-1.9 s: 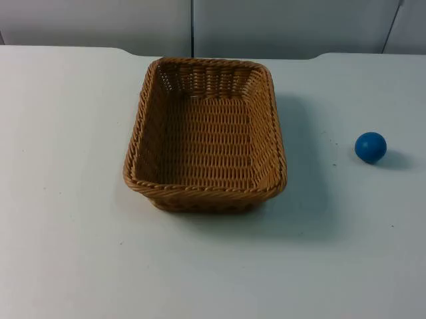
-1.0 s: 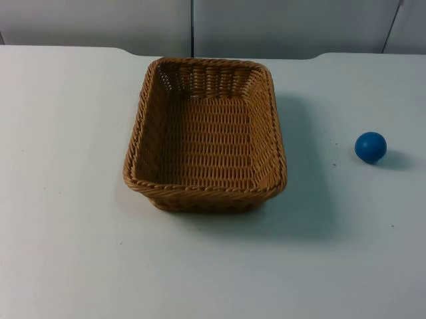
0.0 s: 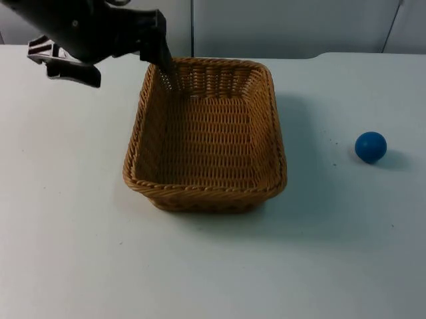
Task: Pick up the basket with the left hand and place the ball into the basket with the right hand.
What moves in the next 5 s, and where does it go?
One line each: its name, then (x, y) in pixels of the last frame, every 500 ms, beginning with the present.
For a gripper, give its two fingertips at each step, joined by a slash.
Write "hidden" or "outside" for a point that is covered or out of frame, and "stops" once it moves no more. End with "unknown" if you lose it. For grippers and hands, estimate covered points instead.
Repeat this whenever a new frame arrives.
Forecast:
brown wicker basket: (206, 135) (206, 135) (206, 135) (206, 135) (206, 135) (206, 122) (207, 110) (197, 64) (190, 34) (188, 30) (187, 26)
left gripper: (99, 86)/(172, 74) (108, 104)/(178, 97) (117, 123)/(184, 121) (126, 137)/(187, 137) (133, 150)/(188, 150) (141, 129)/(175, 130) (148, 109)/(162, 111) (134, 71)/(149, 72) (124, 46)/(140, 48) (121, 43)/(138, 44) (119, 39)/(135, 40)

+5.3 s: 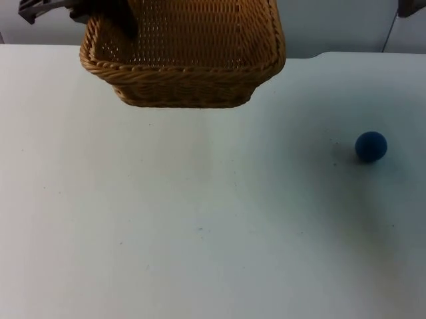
blue ball: (371, 147) (371, 147) (371, 147) (371, 147) (371, 147) (371, 147) (371, 147) (372, 147) (377, 119) (369, 52) hidden
right gripper: (326, 0)/(401, 16) (327, 55)/(400, 64) (329, 110)/(399, 112) (332, 147)/(401, 144) (338, 157)/(407, 155) (341, 162)/(409, 160) (340, 160)/(406, 157) (347, 156)/(398, 154) (358, 127)/(393, 127) (347, 60)/(385, 61) outside

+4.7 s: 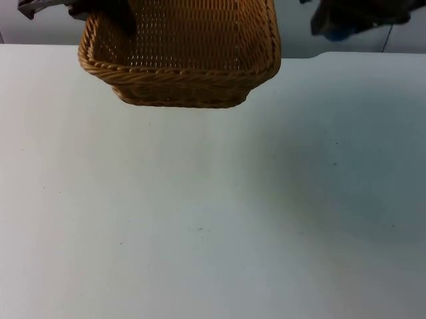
brown wicker basket: (182, 23) (182, 28) (185, 27) (191, 24) stops
blue ball: (337, 23) hidden hidden hidden (209, 9) (190, 31) (170, 53) (152, 64) (148, 66) stops
left gripper: (116, 34)/(132, 35) (117, 38)/(133, 39) (121, 40)/(137, 40) (126, 40)/(143, 39) (130, 40)/(146, 39) stops
right gripper: (314, 33)/(353, 32) outside outside outside (198, 3)/(234, 0) outside outside outside outside outside outside

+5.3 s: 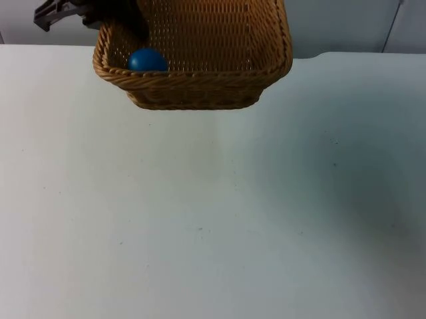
brown wicker basket: (194, 25) (192, 28) (188, 104) (197, 130) (201, 132) stops
blue ball: (148, 68) (146, 69) (147, 145) (163, 172) (167, 172) (175, 172) (183, 173) stops
left gripper: (130, 41)/(146, 40) (128, 42)/(144, 41) (131, 115)/(144, 114) (144, 142)/(157, 141) (127, 145)/(189, 134) outside outside outside outside outside outside

